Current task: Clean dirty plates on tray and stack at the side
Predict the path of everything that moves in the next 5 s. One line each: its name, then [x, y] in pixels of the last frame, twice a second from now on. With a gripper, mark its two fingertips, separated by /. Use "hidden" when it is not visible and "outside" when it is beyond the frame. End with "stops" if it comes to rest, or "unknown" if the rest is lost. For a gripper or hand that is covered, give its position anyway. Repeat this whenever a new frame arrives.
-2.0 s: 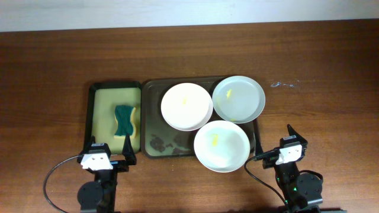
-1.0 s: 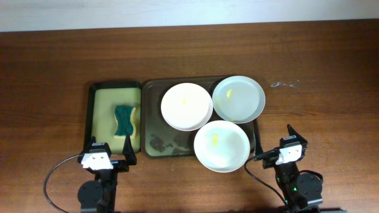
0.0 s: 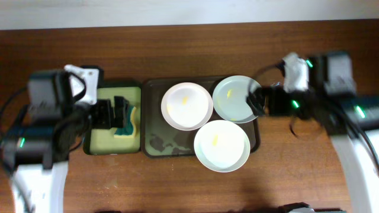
green and yellow sponge: [125, 121] [125, 121] [125, 121] [125, 121] [125, 121] [125, 121] [125, 121] [98, 72] [102, 80] [138, 88] [175, 98]
robot's left gripper: [95, 102]/[131, 104] [117, 107]/[128, 107] [108, 108]/[123, 106] [102, 106]/[120, 103] [102, 107]/[120, 103] [109, 112]/[126, 108] [122, 124]/[124, 123] [101, 81]/[101, 81] [101, 88]/[101, 88] [136, 88]/[136, 88] [174, 97]/[174, 97]
robot's right gripper: [246, 99]/[276, 98] [204, 114]/[215, 114] [210, 109]/[211, 109] [207, 108]/[210, 108] [205, 106]/[209, 106] [207, 106]/[207, 106] [207, 106]/[207, 106] [206, 106]/[208, 106] [207, 105]/[207, 105] [203, 106]/[208, 106] [205, 106]/[205, 106]

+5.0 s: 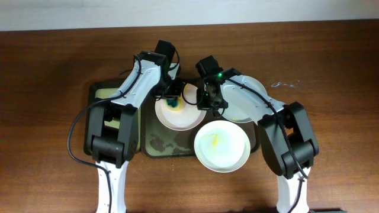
pink plate: [181, 106] [179, 108] [172, 109] [169, 107] [168, 105] [174, 100] [185, 92] [158, 78] [169, 89] [277, 91] [314, 125]
green and yellow sponge: [175, 98] [173, 103] [180, 104] [171, 95] [124, 91] [103, 102] [113, 117] stops
robot's left gripper: [174, 97]/[174, 97] [172, 101]/[172, 101] [191, 112]/[191, 112] [168, 90]/[170, 90] [130, 83]/[130, 83] [99, 107]/[99, 107] [108, 115]/[108, 115] stops
robot's right gripper: [205, 106]/[205, 106] [202, 108]/[202, 108] [200, 111]/[200, 111] [183, 116]/[198, 112] [186, 105]/[204, 102] [186, 108]/[198, 107] [210, 86]/[210, 86] [175, 74]/[175, 73] [181, 78]/[181, 78] [343, 111]/[343, 112] [302, 98]/[320, 108]

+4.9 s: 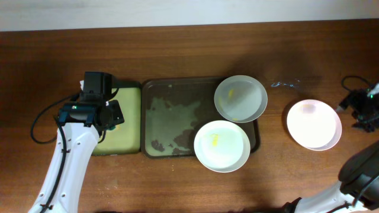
white plate: [222, 146] [222, 146] [221, 145] [212, 133] [187, 128] [186, 121] [188, 121] [187, 120] [187, 120] [187, 116] [185, 85]
green and yellow sponge: [113, 117] [113, 117] [113, 117] [114, 118] [145, 108] [171, 107] [178, 116] [175, 115] [169, 111] [127, 84] hidden
robot's left gripper: [106, 116]/[106, 116] [107, 116]/[107, 116] [107, 116]/[107, 116] [108, 116]/[108, 116] [143, 111]/[143, 111] [166, 107]/[166, 107] [177, 118]/[177, 118] [184, 120]/[184, 120] [178, 118]/[178, 118] [119, 95]/[119, 95] [105, 120]/[105, 120]
robot's right gripper: [335, 110]/[350, 125] [244, 150]/[258, 151] [245, 160]/[255, 162] [241, 143]/[241, 143] [211, 127]/[211, 127] [212, 123]/[212, 123] [212, 124]/[213, 124] [213, 124]/[213, 124] [212, 124]/[212, 124] [211, 124]/[213, 124] [218, 75]/[219, 75]

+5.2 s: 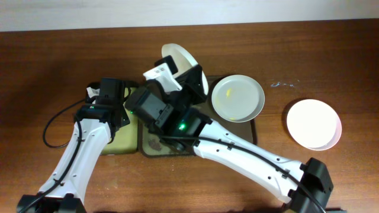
white plate: [185, 72] [181, 74] [222, 98] [325, 114] [314, 124] stops
pale blue plate: [238, 98] [238, 98] [238, 98] [238, 98] [234, 103] [220, 116] [206, 123] [202, 125] [203, 130] [206, 138] [194, 121]
green and yellow sponge: hidden hidden hidden hidden hidden hidden [184, 96] [193, 109] [192, 121] [197, 135] [185, 100]
robot's left gripper: [107, 120]/[107, 120] [106, 122]/[106, 122] [106, 122]/[106, 122] [106, 123]/[106, 123] [106, 123]/[106, 123] [117, 118]/[117, 118] [189, 92]/[189, 92] [195, 109]/[195, 109] [190, 120]/[190, 120] [201, 143]/[201, 143] [185, 98]/[185, 98]
robot's right gripper: [200, 67]/[200, 67] [197, 66]/[197, 66] [241, 73]/[241, 73] [333, 131]/[339, 140] [255, 93]/[270, 94] [238, 118]/[238, 118] [232, 113]/[236, 113] [225, 126]/[226, 126] [225, 126]/[226, 126] [226, 125]/[226, 125] [215, 111]/[225, 111]

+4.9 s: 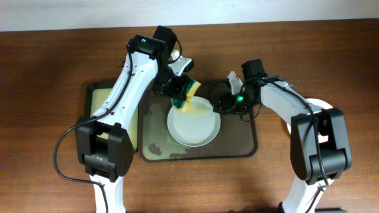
pale blue plate: [194, 121] [194, 122] [194, 126] [196, 130] [196, 130] [194, 129] [190, 130] [192, 130] [195, 114] [194, 89] [176, 78]
green and yellow sponge: [185, 96] [184, 120] [182, 127] [183, 133] [188, 134] [199, 136] [188, 134] [168, 100] [137, 99] [107, 118] [111, 120]
robot's left gripper: [186, 98]/[186, 98] [183, 120]/[183, 120] [174, 117]/[174, 117] [183, 135]/[183, 135] [185, 134]/[185, 134] [206, 135]/[206, 135] [188, 140]/[188, 140] [171, 112]/[171, 112] [111, 106]/[111, 106] [105, 119]/[105, 119] [106, 121]/[106, 121]
robot's right gripper: [215, 110]/[225, 110] [217, 122]/[224, 122] [217, 121]/[217, 121] [215, 123]/[225, 125] [220, 134]/[221, 134] [219, 132]/[219, 132] [215, 133]/[215, 133] [215, 133]/[215, 133] [212, 132]/[212, 132] [215, 82]/[215, 82] [187, 73]/[187, 73]

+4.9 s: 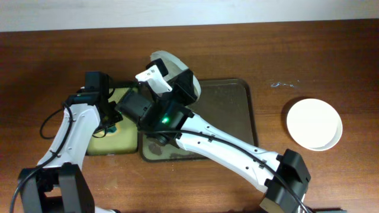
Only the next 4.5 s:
pale blue plate: [176, 78] [178, 77] [200, 103] [195, 113] [205, 113] [208, 112] [211, 96] [208, 83] [196, 87] [190, 90]
green and yellow sponge: [111, 120] [111, 120] [111, 119] [113, 118] [123, 114] [125, 112] [126, 104] [131, 93] [160, 83] [181, 88]
robot's left gripper: [106, 121]/[106, 121] [106, 121]/[106, 121] [106, 121]/[106, 121] [108, 118]/[108, 118] [122, 114]/[122, 114] [122, 112]/[122, 112] [122, 112]/[122, 112] [126, 99]/[126, 99] [159, 80]/[159, 80] [184, 91]/[184, 91]
robot's right gripper: [190, 72]/[190, 72] [197, 72]/[197, 72] [217, 119]/[220, 120] [211, 102]/[223, 100] [230, 115]/[237, 116] [221, 88]/[231, 84] [223, 99]/[223, 99] [232, 77]/[232, 77] [223, 83]/[223, 83] [218, 82]/[218, 82]

